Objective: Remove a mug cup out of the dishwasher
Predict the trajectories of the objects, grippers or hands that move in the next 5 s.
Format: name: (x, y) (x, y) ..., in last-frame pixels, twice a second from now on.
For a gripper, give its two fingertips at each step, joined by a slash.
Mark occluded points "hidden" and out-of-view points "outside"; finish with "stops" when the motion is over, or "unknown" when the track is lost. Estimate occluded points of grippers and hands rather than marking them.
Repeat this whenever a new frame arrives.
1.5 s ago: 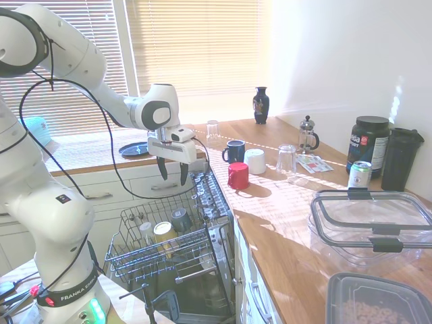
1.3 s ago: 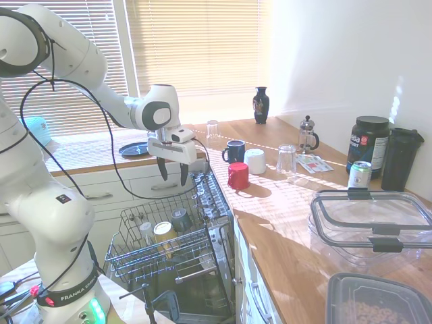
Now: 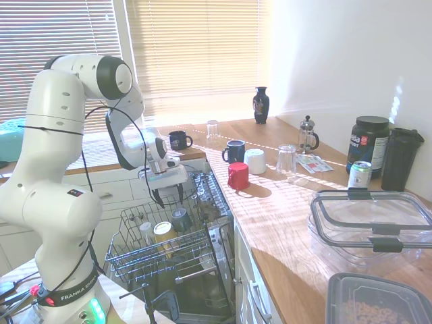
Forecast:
gray-green mug: (181, 220) (181, 220) (181, 220) (181, 220) (181, 220) (183, 219) (184, 219) (182, 219) (177, 204) (172, 190) (169, 168)
gripper: (182, 203)/(165, 207) (182, 210)/(165, 215) (187, 217)/(170, 222) (190, 221)/(174, 225) (192, 220)/(176, 225) (191, 225)/(180, 228) (187, 227)/(183, 228) (183, 227)/(182, 227) (177, 218)/(176, 218) (171, 200)/(170, 200) (172, 174)/(171, 174)

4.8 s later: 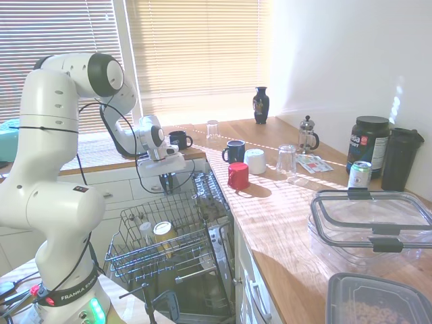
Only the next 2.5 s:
gray-green mug: (169, 182) (185, 141) (203, 139) (211, 144) (219, 149) (223, 152)
gripper: (172, 189)/(171, 189) (184, 152)/(183, 152) (203, 146)/(203, 146) (216, 155)/(216, 155) (221, 161)/(220, 161) (226, 161)/(226, 161)

